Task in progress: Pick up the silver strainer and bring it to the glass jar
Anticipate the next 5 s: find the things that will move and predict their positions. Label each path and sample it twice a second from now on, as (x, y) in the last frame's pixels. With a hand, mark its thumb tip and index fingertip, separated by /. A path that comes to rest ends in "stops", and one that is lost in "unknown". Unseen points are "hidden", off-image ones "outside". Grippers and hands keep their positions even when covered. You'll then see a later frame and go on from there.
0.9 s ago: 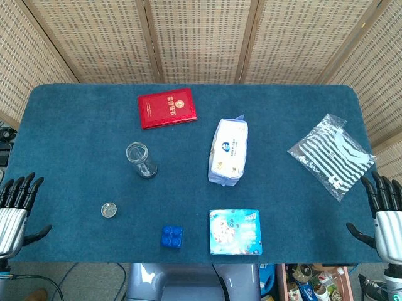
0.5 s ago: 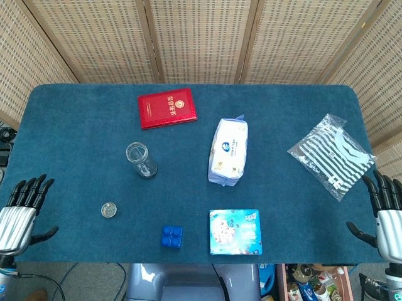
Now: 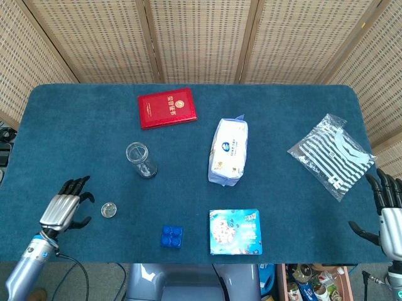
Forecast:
small round silver strainer: (109, 210) (109, 210) (109, 210) (109, 210) (108, 209) (109, 197) (119, 167) (129, 149) (135, 148) (136, 151) (137, 152)
left robot hand: (90, 218)/(94, 201) (99, 212)/(102, 203) (106, 211)/(107, 208) (106, 211)/(107, 208) (105, 210)/(107, 207) (106, 197)/(107, 194) (116, 166)/(117, 163) (126, 148)/(127, 144) (133, 147)/(134, 144) (134, 149)/(135, 144) (133, 154)/(138, 114)
right robot hand: (350, 222)/(367, 175) (351, 222)/(368, 175) (353, 222)/(371, 174) (353, 222)/(372, 174) (353, 222)/(372, 174) (353, 222)/(372, 174) (355, 220)/(375, 173) (357, 219)/(377, 172) (359, 218)/(381, 171) stops

